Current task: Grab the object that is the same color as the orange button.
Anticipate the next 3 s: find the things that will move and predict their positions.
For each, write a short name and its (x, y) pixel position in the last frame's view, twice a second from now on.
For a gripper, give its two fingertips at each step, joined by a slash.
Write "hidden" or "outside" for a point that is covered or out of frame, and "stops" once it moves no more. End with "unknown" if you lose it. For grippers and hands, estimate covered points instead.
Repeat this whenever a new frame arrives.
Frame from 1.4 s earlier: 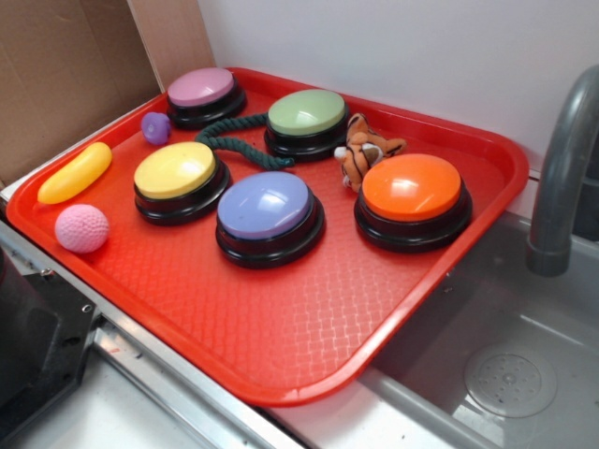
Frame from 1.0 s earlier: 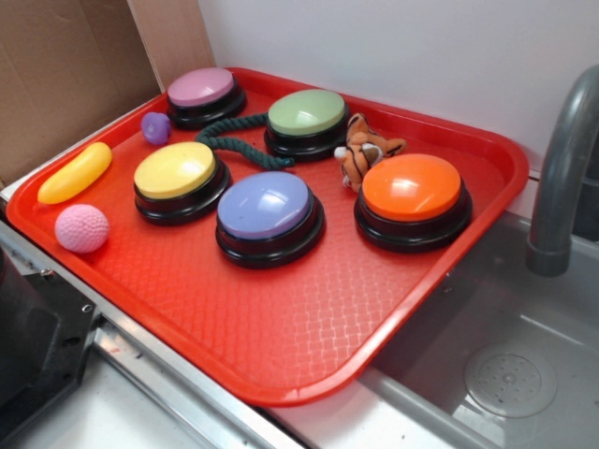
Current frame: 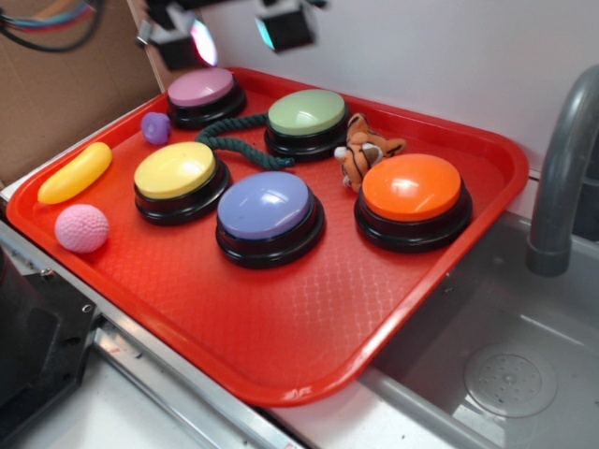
orange striped plush toy: (366, 152) (366, 152) (366, 152) (357, 159) (353, 162) (328, 158) (262, 82)
robot's right gripper: (214, 70)/(294, 50) (319, 119)/(393, 96) (330, 153)/(400, 126) (321, 174)/(386, 149) (335, 169)/(381, 154) (315, 166)/(361, 160) (239, 75)/(287, 72)

